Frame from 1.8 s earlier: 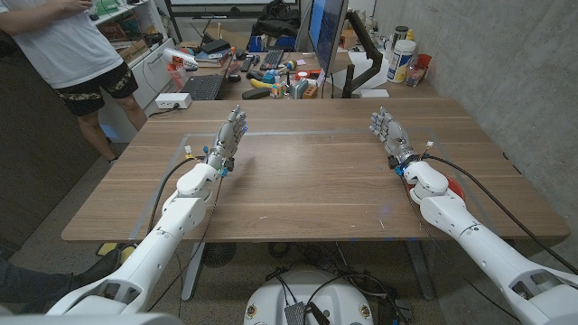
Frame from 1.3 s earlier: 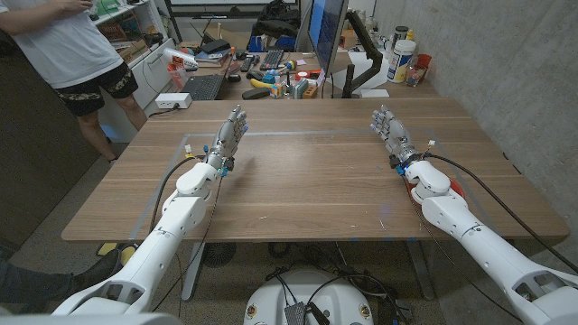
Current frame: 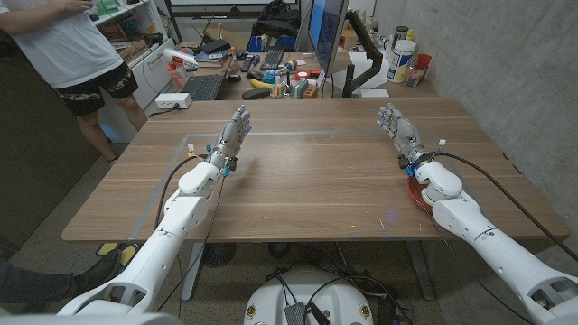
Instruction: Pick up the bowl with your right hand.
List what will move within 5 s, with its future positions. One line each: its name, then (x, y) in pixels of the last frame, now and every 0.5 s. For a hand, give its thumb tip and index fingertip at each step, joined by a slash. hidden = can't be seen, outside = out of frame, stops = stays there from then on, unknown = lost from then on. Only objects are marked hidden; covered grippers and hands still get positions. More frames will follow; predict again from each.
left robot hand: (243, 106)/(248, 112) (245, 105)/(250, 112) (246, 105)/(251, 112) (247, 105)/(252, 112) (247, 105)/(253, 112) (247, 105)/(253, 112) (249, 105)/(255, 112) (250, 105)/(256, 112) (252, 105)/(258, 112) stops
right robot hand: (390, 104)/(381, 108) (394, 103)/(385, 107) (397, 103)/(388, 107) (401, 104)/(391, 107) (406, 105)/(395, 107) (408, 106)/(398, 107) (409, 108)/(400, 108) (413, 109)/(404, 109) (417, 111)/(409, 110) (422, 113)/(414, 111) (426, 116)/(419, 114)

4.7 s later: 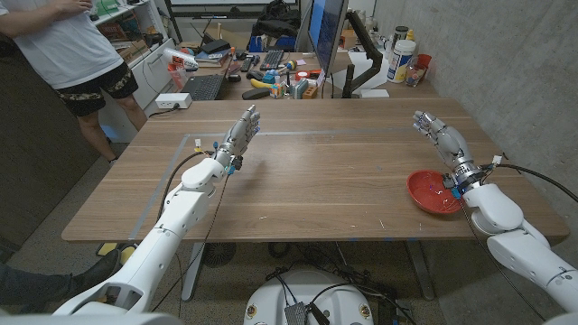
right robot hand: (424, 114)/(416, 112) (427, 118)/(420, 115) (429, 120)/(422, 117) (431, 123)/(424, 120) (435, 127)/(428, 123) (439, 129)/(433, 124) (443, 131)/(437, 126) (447, 133)/(441, 126) (449, 134)/(444, 127) (450, 137)/(445, 129) (450, 139)/(446, 131)

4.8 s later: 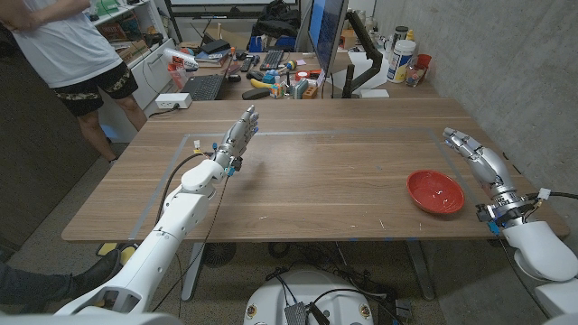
right robot hand: (450, 138)/(445, 130) (451, 142)/(447, 132) (453, 145)/(449, 135) (453, 150)/(450, 139) (450, 155)/(448, 141) (448, 160)/(446, 144) (445, 164)/(446, 147) (441, 170)/(444, 150) (438, 178)/(444, 153) (435, 186)/(444, 158) (432, 192)/(440, 162)

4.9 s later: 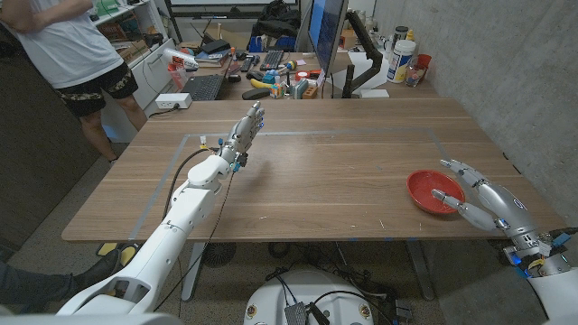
right robot hand: (433, 191)/(441, 162) (427, 197)/(435, 164) (424, 202)/(433, 169) (423, 206)/(430, 172) (423, 209)/(428, 174) (423, 211)/(428, 176) (424, 213)/(428, 177) (424, 214)/(427, 179) (424, 216)/(427, 181) (424, 218)/(426, 183) (424, 219)/(424, 185)

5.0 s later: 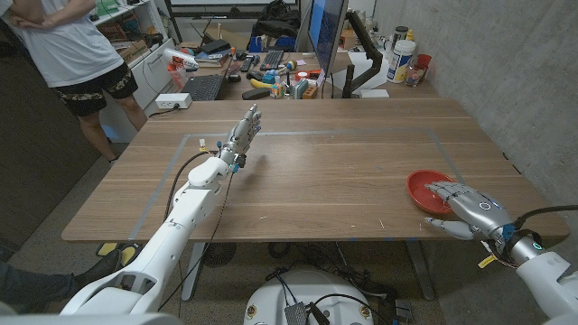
red bowl: (435, 192) (435, 192) (435, 192) (435, 192) (435, 192) (435, 192) (435, 192) (435, 192) (436, 190) (433, 187) (423, 184)
right robot hand: (424, 219)/(424, 185) (423, 221)/(423, 187) (421, 221)/(420, 188) (421, 220)/(421, 189) (421, 219)/(422, 190) (422, 217)/(422, 192) (423, 216)/(422, 194) (422, 213)/(422, 197) (425, 209)/(424, 198) (427, 206)/(427, 197) (428, 205)/(425, 196)

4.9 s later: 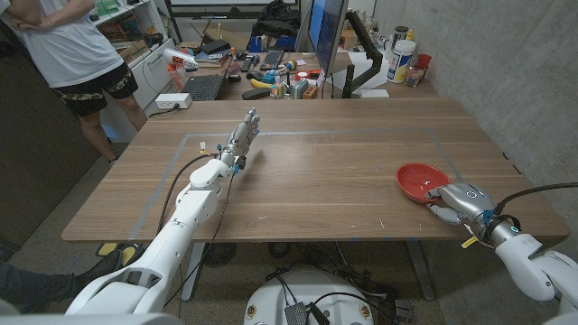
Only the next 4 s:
red bowl: (424, 184) (422, 182) (424, 180) (427, 175) (427, 169) (427, 164) (428, 157) (429, 150) (431, 145)
right robot hand: (428, 205)/(425, 196) (428, 203)/(425, 194) (429, 199)/(428, 190) (430, 194)/(430, 185) (432, 190)/(430, 180) (432, 184)/(430, 176) (434, 179)/(430, 171) (435, 172)/(433, 164) (435, 167)/(433, 159)

